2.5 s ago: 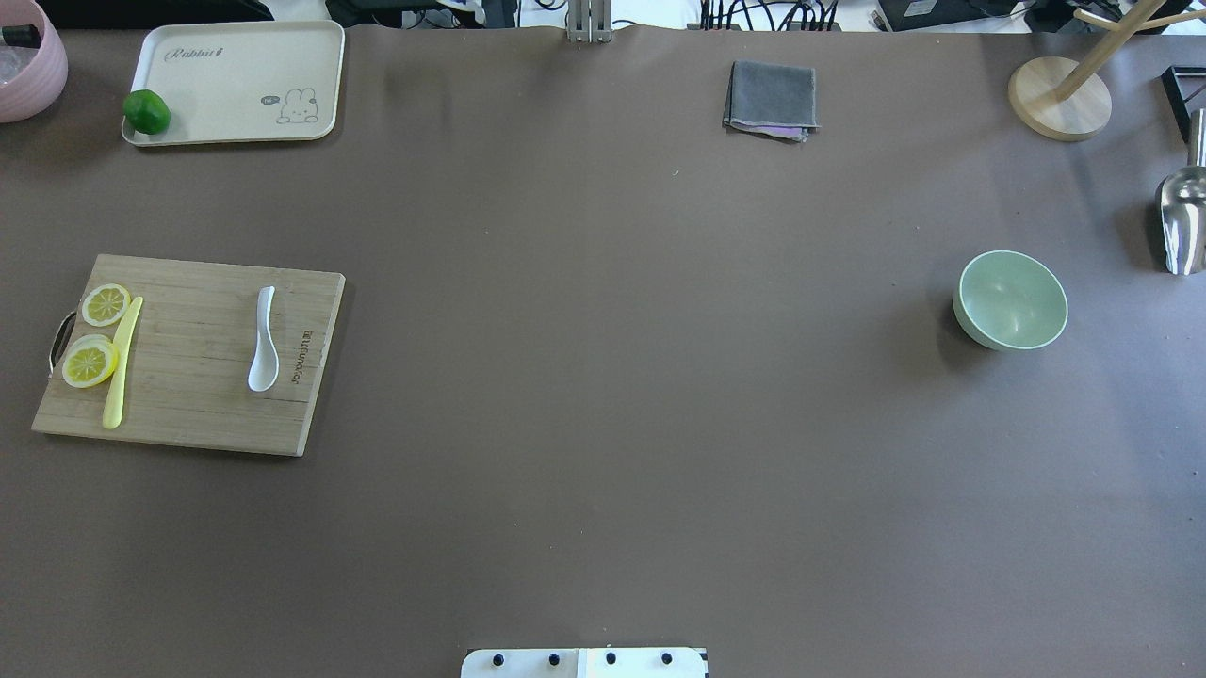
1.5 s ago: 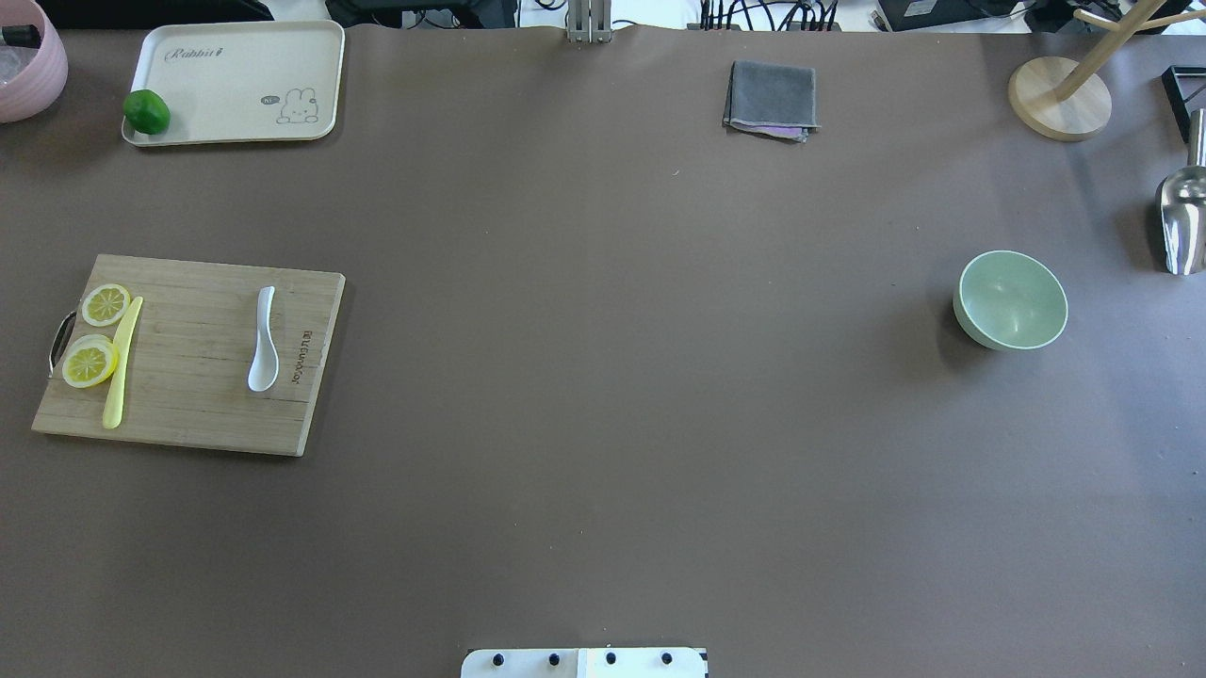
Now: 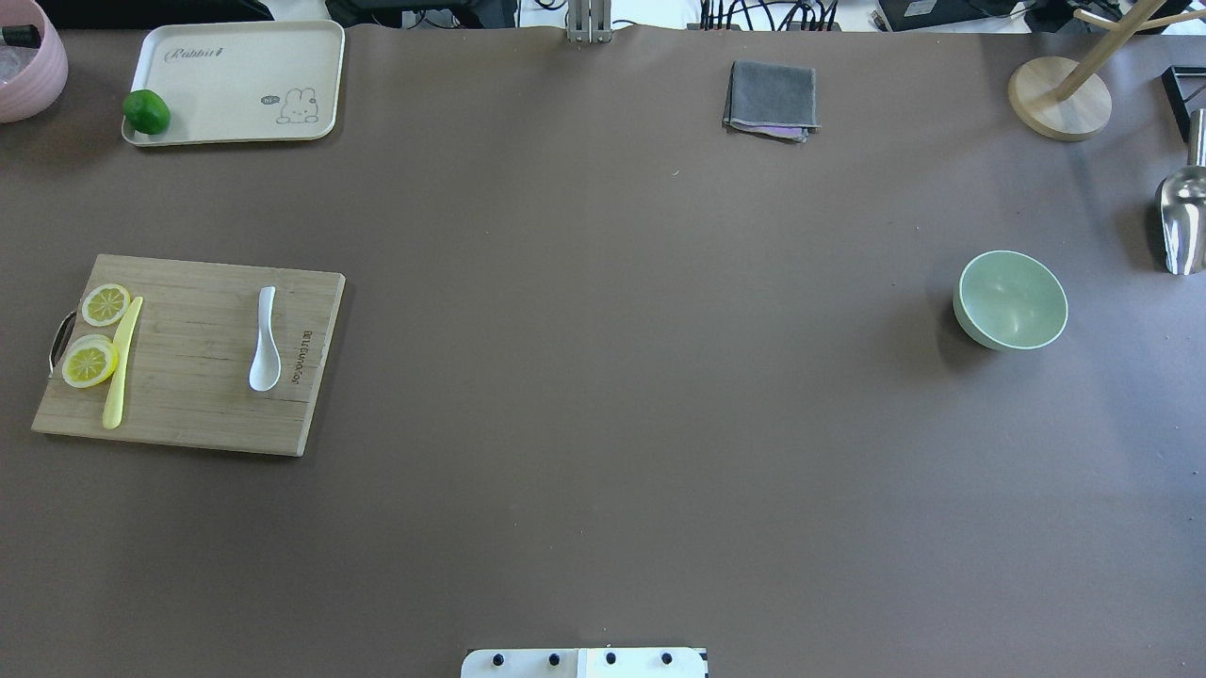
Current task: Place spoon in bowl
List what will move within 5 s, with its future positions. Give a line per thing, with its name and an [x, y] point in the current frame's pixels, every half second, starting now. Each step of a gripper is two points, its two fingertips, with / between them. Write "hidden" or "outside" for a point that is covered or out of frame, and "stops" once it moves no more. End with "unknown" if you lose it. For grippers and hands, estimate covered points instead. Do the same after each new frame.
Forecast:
light green bowl: [1010, 301] [1010, 301] [1010, 301] [1010, 301] [1010, 301] [901, 287] [713, 324] [599, 370] [567, 396] [560, 403] [560, 403]
robot's left gripper: outside outside outside outside outside outside/[5, 212] [118, 259]/[189, 255] [202, 301]/[267, 296] [217, 322]/[277, 318] [228, 336]/[283, 333] [243, 338]/[288, 337]
robot's right gripper: outside [1153, 217]/outside [1051, 264]/[1114, 254] [1035, 291]/[1088, 282] [1041, 300]/[1061, 297] [951, 288]/[954, 288] [746, 333]/[749, 333] [643, 386]/[646, 386] [611, 412]/[614, 413] [605, 381]/[648, 391] [634, 358]/[702, 377]

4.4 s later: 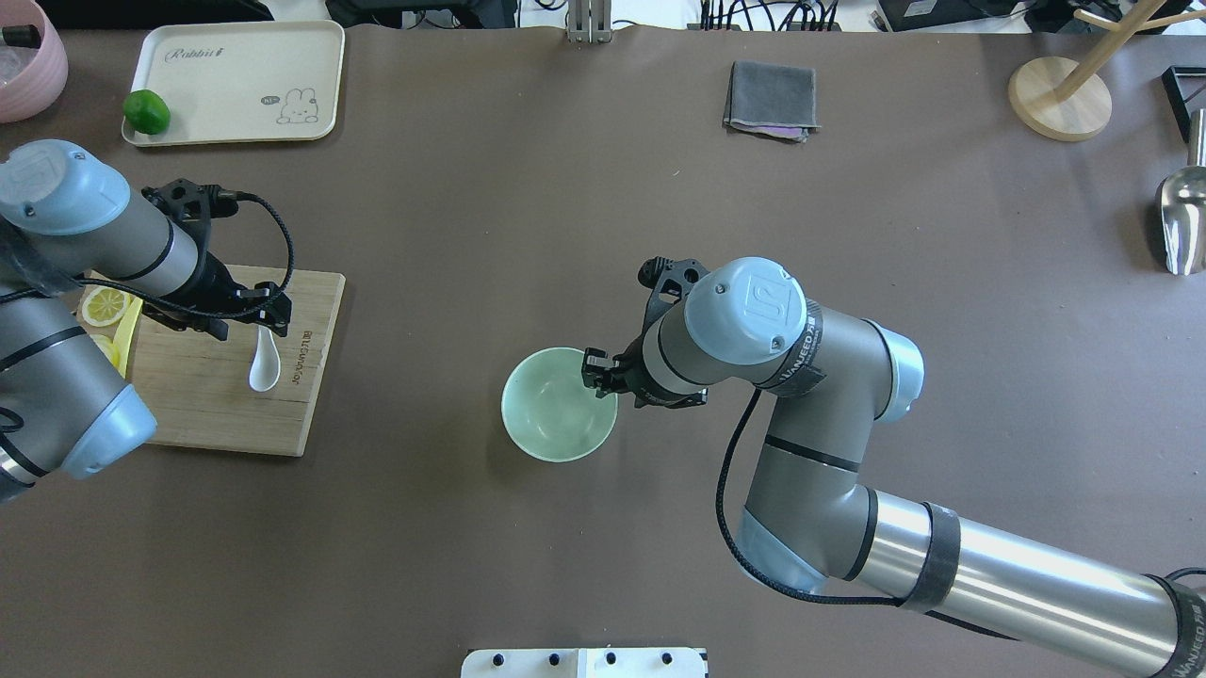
white soup spoon: [264, 345] [264, 345] [265, 345] [271, 342] [369, 335] [482, 356] [557, 385] stops
robot's left gripper: [226, 332]/[281, 329] [236, 339]/[286, 337] [252, 336]/[291, 335] [271, 334]/[283, 334] [344, 313]/[357, 312] [511, 356]/[516, 356] [541, 367]/[558, 366] [456, 318]/[530, 311] [196, 200]/[274, 222] outside outside
robot's right gripper: [603, 394]/[630, 400] [629, 360]/[697, 379] [640, 354]/[708, 374] [646, 349]/[714, 369] [708, 314]/[775, 335] [839, 282]/[906, 296] [900, 283]/[968, 294] [967, 281]/[1036, 286] [1126, 274]/[1194, 267] outside outside

